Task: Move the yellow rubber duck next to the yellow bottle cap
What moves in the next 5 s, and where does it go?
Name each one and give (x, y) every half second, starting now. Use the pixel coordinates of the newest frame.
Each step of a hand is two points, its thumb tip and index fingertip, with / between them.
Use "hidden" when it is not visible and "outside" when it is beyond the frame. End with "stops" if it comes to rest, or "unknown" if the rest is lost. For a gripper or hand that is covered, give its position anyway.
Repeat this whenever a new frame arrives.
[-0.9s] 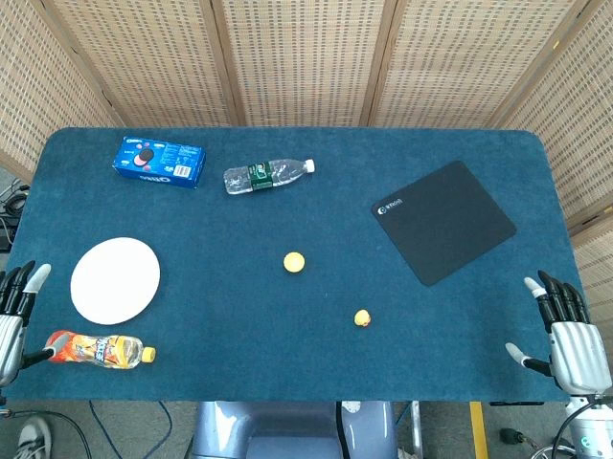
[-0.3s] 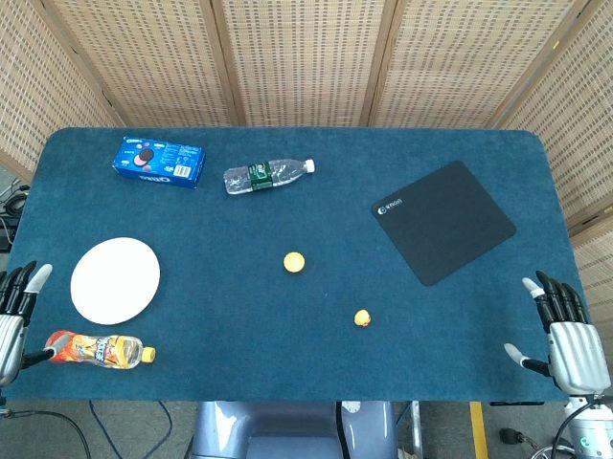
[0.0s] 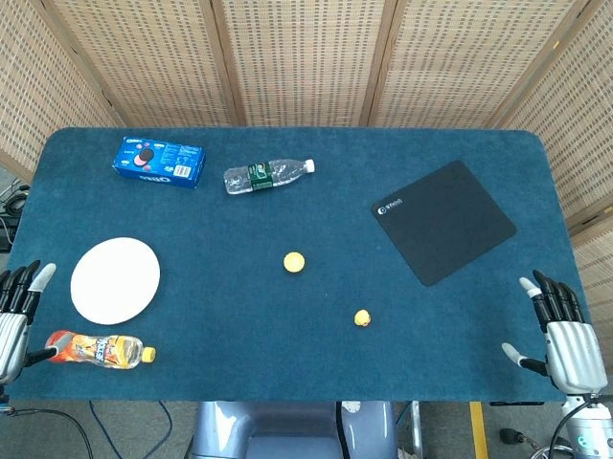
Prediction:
right robot hand: (504, 344)/(521, 279) (497, 345)/(507, 291) (468, 341)/(468, 295) (410, 345)/(399, 303) (373, 336)/(364, 304) (358, 339)/(350, 311) (358, 335)/(351, 310) (361, 330)/(356, 309) (363, 330)/(359, 312) (365, 330)/(361, 314) (361, 325)/(356, 309)

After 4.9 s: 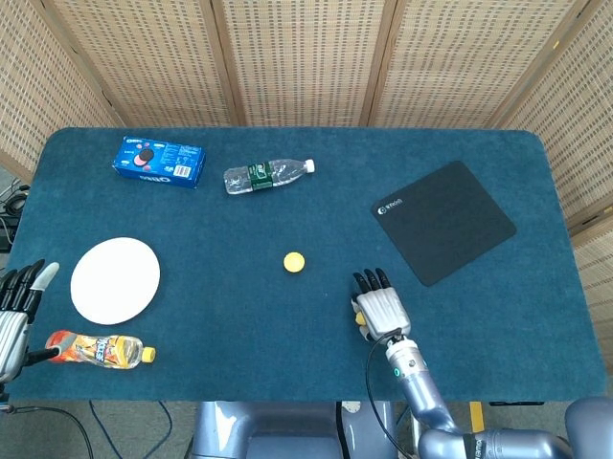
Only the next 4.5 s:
yellow rubber duck: (363, 318) (356, 303) hidden hidden hidden hidden hidden hidden (294, 260) (294, 260)
right robot hand: (362, 328)/(357, 312) (356, 312)/(351, 296) (323, 297)/(317, 282) (293, 281)/(287, 267) (288, 262)/(282, 249) (296, 263)/(290, 250) (294, 267)/(288, 252) (293, 267)/(285, 246) (311, 258)/(298, 221) (383, 272)/(375, 214)

